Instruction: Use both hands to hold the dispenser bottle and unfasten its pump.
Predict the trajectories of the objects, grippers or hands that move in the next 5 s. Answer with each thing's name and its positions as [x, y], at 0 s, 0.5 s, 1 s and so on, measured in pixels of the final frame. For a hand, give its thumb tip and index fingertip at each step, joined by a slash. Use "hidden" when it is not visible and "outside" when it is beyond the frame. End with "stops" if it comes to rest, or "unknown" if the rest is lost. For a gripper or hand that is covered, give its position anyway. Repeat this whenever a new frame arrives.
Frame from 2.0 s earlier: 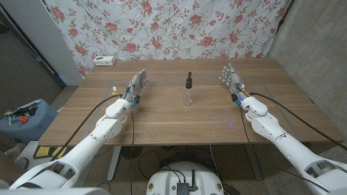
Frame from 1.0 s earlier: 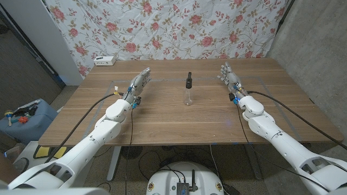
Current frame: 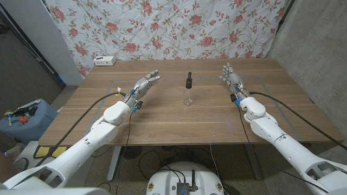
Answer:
left hand: [160, 77]/[158, 70] [165, 81]/[163, 72] [172, 85]/[169, 73] [177, 88]/[175, 75] [181, 90]/[178, 78] [184, 93]/[182, 80] [186, 94]/[184, 81] [188, 95]/[187, 82] [189, 96]/[189, 84] [190, 97]/[190, 86] [191, 98]/[191, 87]
right hand: [220, 77]/[228, 63] [219, 77]/[228, 63] [220, 77]/[228, 63] [221, 77]/[229, 63] [221, 78]/[230, 64] [222, 77]/[231, 64] [222, 77]/[232, 64] stops

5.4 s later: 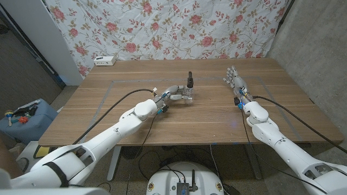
clear dispenser bottle with black pump: [190, 89] [190, 87] [190, 85] [191, 82] [193, 80] [194, 77] [196, 76] [198, 76] stops
left hand: [191, 98]/[192, 89] [191, 96]/[192, 87] [191, 93]/[192, 85] [193, 91]/[193, 83] [194, 89]/[194, 81] [196, 87]/[195, 79] [198, 86]/[197, 78] [200, 86]/[199, 78] stops
right hand: [223, 79]/[233, 66] [222, 79]/[231, 66] [220, 79]/[229, 65] [220, 77]/[226, 63] [220, 74]/[224, 61] [220, 71]/[222, 59] [220, 69]/[219, 58] [221, 67]/[218, 57] [223, 65]/[216, 57] [222, 64]/[215, 56] [215, 61]/[215, 56]

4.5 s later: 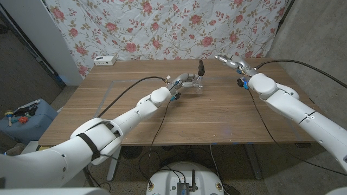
right hand: [222, 64]/[215, 56] [215, 62]/[215, 56] [210, 61]/[214, 56] [207, 63]/[212, 57] [203, 66]/[210, 58] [201, 68]/[208, 59] [200, 69]/[207, 60] [201, 71]/[207, 62] [202, 72]/[207, 64] stops

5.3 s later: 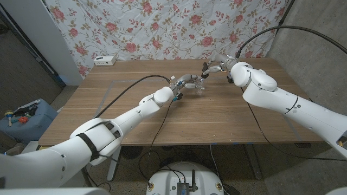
right hand: [203, 74]/[208, 66] [204, 74]/[206, 65] [205, 74]/[206, 65] [206, 73]/[205, 66] [208, 73]/[205, 66] [209, 72]/[205, 67] [210, 72]/[205, 67] [211, 72]/[205, 65] [213, 71]/[208, 62] [214, 68]/[214, 59] [213, 65]/[218, 57]

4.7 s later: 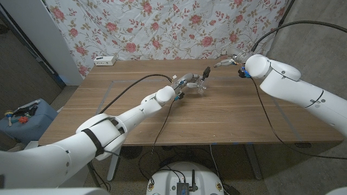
right hand: [214, 67]/[217, 57] [213, 64]/[219, 56] [209, 64]/[216, 57] [205, 66]/[214, 60] [205, 68]/[214, 62] [205, 69]/[215, 63] [205, 71]/[215, 65] [206, 72]/[214, 66] [207, 73]/[213, 66] stops

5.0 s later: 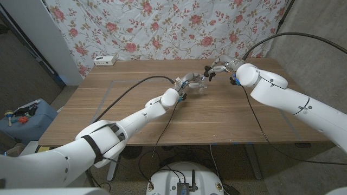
right hand: [208, 73]/[211, 67] [209, 73]/[210, 67] [210, 73]/[210, 68] [212, 73]/[209, 68] [213, 72]/[208, 69] [214, 71]/[207, 69] [214, 70]/[208, 66] [214, 69]/[208, 63] [214, 67]/[211, 60] [214, 63]/[216, 56] [215, 60]/[220, 55]

